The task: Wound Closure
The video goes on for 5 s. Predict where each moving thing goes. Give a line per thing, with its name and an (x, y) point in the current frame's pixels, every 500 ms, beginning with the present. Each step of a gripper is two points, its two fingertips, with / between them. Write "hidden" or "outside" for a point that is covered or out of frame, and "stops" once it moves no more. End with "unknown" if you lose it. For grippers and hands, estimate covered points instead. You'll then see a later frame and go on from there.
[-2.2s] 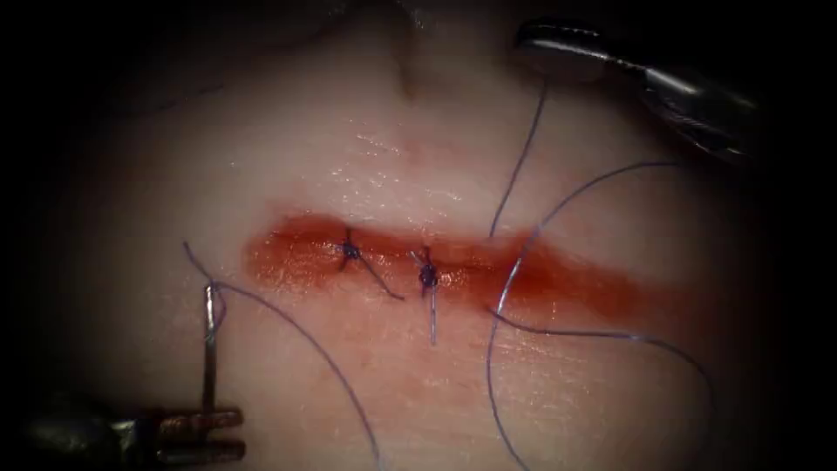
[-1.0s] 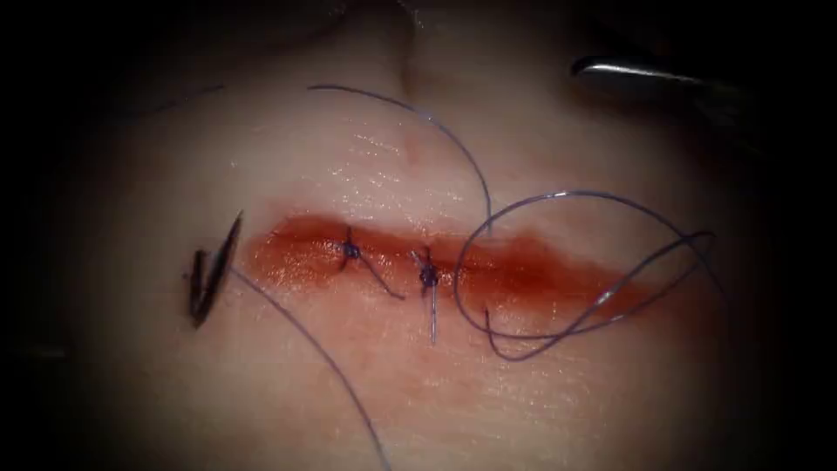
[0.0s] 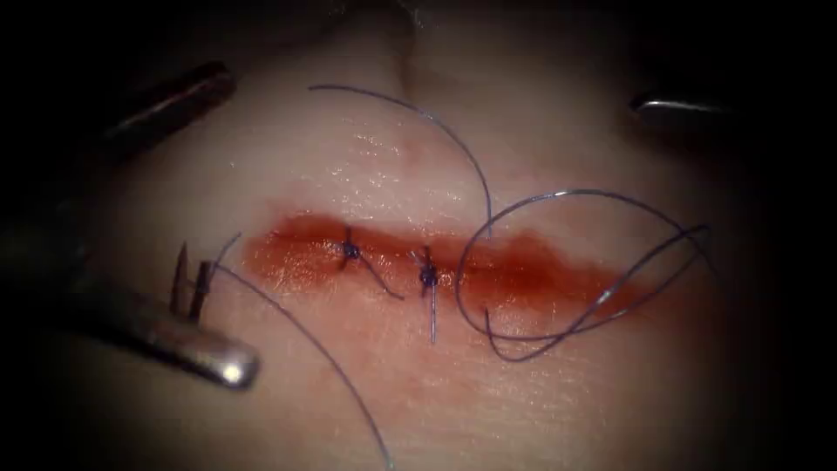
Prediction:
curved suture needle: (191, 293) hidden hidden hidden hidden (196, 356) (197, 354) (198, 350) (201, 350) (204, 354) (209, 368)
long blue suture thread: (507, 272) (507, 272) (510, 275) (513, 278) (505, 287) (481, 304) (470, 312) (469, 313) (471, 313) (475, 312) (482, 311)
left gripper: (228, 77)/(249, 370) (607, 192)/(679, 449) (588, 219)/(634, 385) (570, 247)/(590, 321) (523, 260)/(528, 280) (434, 254)/(440, 274) (402, 246)/(407, 268) (406, 239)/(411, 261) (415, 240)/(421, 263) (427, 247)/(433, 271) (441, 244)/(450, 284)
right gripper: (633, 105)/(633, 119) (715, 160)/(715, 173) (709, 156)/(713, 182) (703, 153)/(711, 191) (687, 168)/(691, 221) (657, 210)/(643, 282) (595, 236)/(571, 320) (512, 251)/(483, 344) (444, 270)/(413, 350) (387, 293)/(357, 345) (357, 296)/(333, 327)

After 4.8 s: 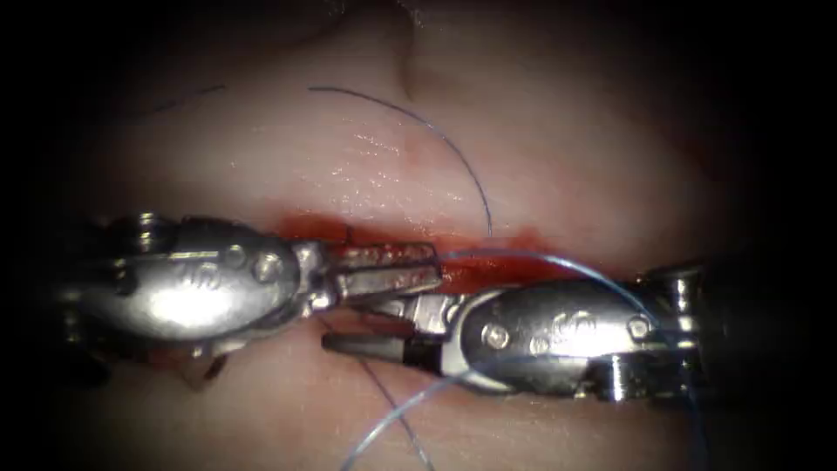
curved suture needle: (205, 356) (215, 385) (222, 408) (222, 408) (222, 408) hidden hidden hidden (209, 386) (196, 377) (183, 369)
long blue suture thread: (477, 311) (488, 311) (497, 311) (497, 311) (497, 311) (498, 312) (500, 318) (492, 329) (457, 333) (432, 345) (426, 354)
left gripper: (434, 251)/(441, 276) (452, 232)/(464, 296) (479, 217)/(495, 311) (551, 223)/(566, 319) (653, 255)/(657, 349) (682, 270)/(686, 350) (685, 300)/(685, 343) (624, 322)/(623, 343) (460, 384)/(459, 410) (334, 400)/(334, 428) (303, 368)/(303, 394)
right gripper: (353, 306)/(323, 341) (363, 281)/(347, 305) (371, 261)/(366, 277) (367, 264)/(363, 279) (364, 264)/(360, 279) (362, 264)/(358, 279) (359, 264)/(355, 279) (372, 263)/(368, 279) (415, 268)/(412, 283) (499, 235)/(487, 296) (546, 192)/(530, 291)

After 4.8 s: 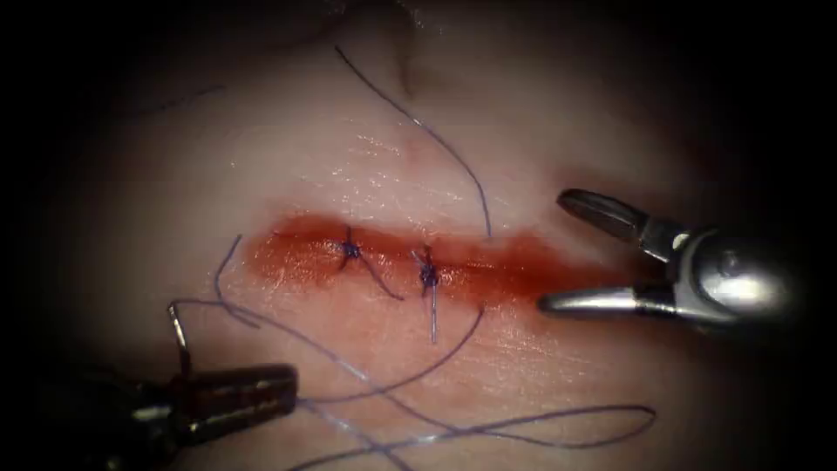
curved suture needle: (183, 369) (183, 369) (165, 383) (148, 396) hidden hidden hidden hidden hidden hidden hidden
long blue suture thread: (426, 356) (426, 351) (439, 339) (451, 327) (436, 313) (391, 307) (344, 309) (318, 313) (312, 318) (307, 322) (303, 326)
left gripper: (294, 375)/(296, 402) (315, 357)/(315, 383) (407, 253)/(407, 281) (498, 149)/(498, 179) (478, 141)/(475, 170) (412, 120)/(410, 143) (342, 137)/(339, 159) (277, 165)/(274, 190) (227, 187)/(224, 213) (218, 199)/(213, 225) (218, 209)/(212, 235)
right gripper: (560, 198)/(539, 305) (524, 183)/(518, 271) (430, 190)/(420, 251) (335, 198)/(323, 232) (247, 240)/(241, 260) (210, 277)/(207, 295) (207, 265)/(206, 285) (244, 227)/(241, 249) (306, 225)/(305, 245) (234, 260)/(233, 279) (128, 304)/(126, 323)

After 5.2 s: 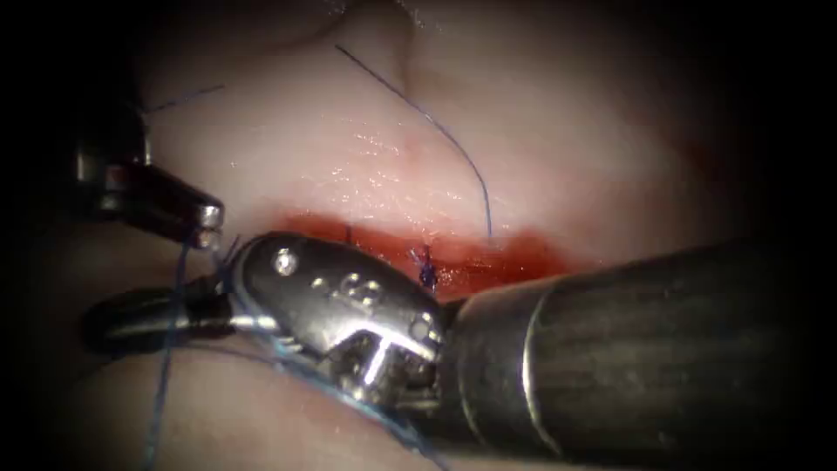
long blue suture thread: (301, 327) (301, 327) (330, 324) (374, 322) (393, 331) (404, 334) (390, 322) (393, 324) (404, 327) (411, 329) (407, 335)
left gripper: (218, 213)/(212, 239) (196, 235)/(191, 259) (276, 304)/(269, 324) (347, 336)/(339, 362) (411, 306)/(403, 333) (462, 251)/(456, 276) (460, 129)/(456, 150) (467, 142)/(463, 163) (497, 148)/(495, 169) (488, 162)/(486, 183) (431, 196)/(428, 218)
right gripper: (85, 322)/(84, 340) (157, 307)/(156, 330) (233, 250)/(238, 275) (345, 191)/(347, 264) (356, 189)/(354, 269) (364, 195)/(355, 284) (360, 233)/(339, 337) (350, 247)/(337, 358) (325, 254)/(314, 365) (337, 253)/(330, 367) (379, 248)/(380, 362)

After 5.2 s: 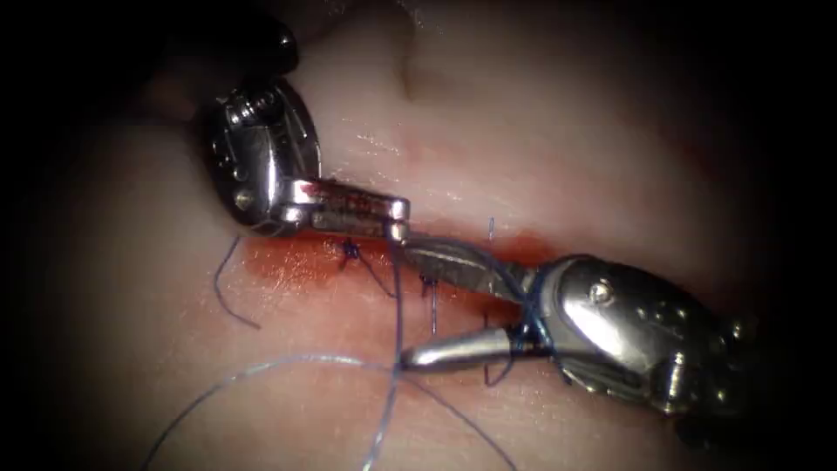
long blue suture thread: (405, 338) (420, 347) (441, 356) (463, 365) (474, 366) (482, 366) (484, 369) (492, 373) (503, 374) (511, 373) (506, 368)
short blue thread scrap: (229, 285) (229, 285) (231, 286) (236, 291) (236, 304) (242, 331) (242, 338) (241, 349) (229, 358) (224, 368) (226, 357)
left gripper: (408, 209)/(405, 232) (422, 268)/(419, 288) (445, 319)/(441, 338) (472, 342)/(466, 362) (491, 352)/(483, 373) (511, 362)/(504, 383) (515, 366)/(510, 386) (519, 368)/(514, 387) (526, 349)/(523, 366) (526, 344)/(523, 361) (513, 327)/(510, 344)
right gripper: (396, 246)/(400, 360) (422, 225)/(421, 326) (468, 207)/(458, 289) (501, 214)/(490, 282) (507, 215)/(491, 271) (491, 220)/(473, 259) (469, 234)/(450, 268) (498, 240)/(481, 278) (505, 244)/(490, 284) (502, 243)/(486, 283) (501, 238)/(485, 279)

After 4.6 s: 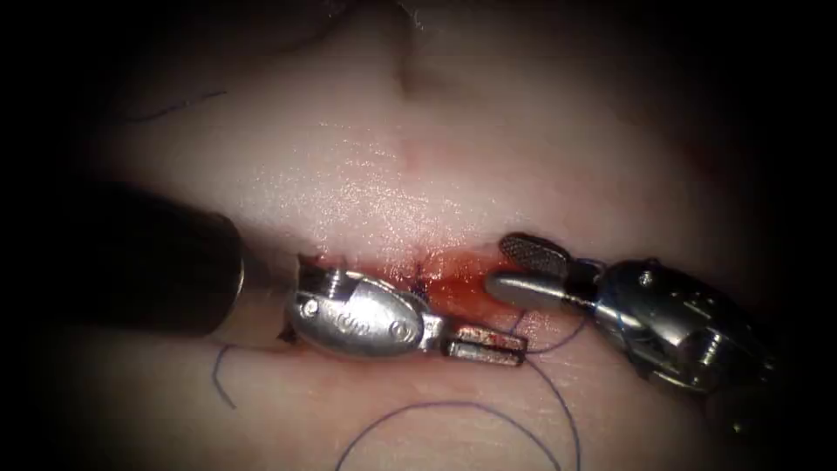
long blue suture thread: (513, 373) (505, 366) (497, 360) (491, 352) (485, 347) (482, 348) (484, 351) (479, 356) (474, 308) (468, 261) (459, 216)
short blue thread scrap: (224, 370) (227, 354) (230, 338) (232, 327) (233, 324) (233, 324) (233, 324) (230, 334) stops
left gripper: (526, 344)/(523, 361) (510, 322)/(507, 339) (494, 301)/(491, 318) (484, 285)/(482, 302) (485, 284)/(483, 300) (485, 284)/(483, 300) (487, 285)/(484, 302) (473, 258)/(471, 275) outside outside outside
right gripper: (501, 242)/(485, 283) (501, 237)/(485, 278) (502, 232)/(485, 274) (500, 215)/(477, 255) (489, 194)/(455, 241) (471, 196)/(441, 238) (462, 208)/(454, 222) (506, 245)/(498, 260) (506, 272)/(498, 288) (505, 300)/(497, 316) (504, 327)/(497, 342)

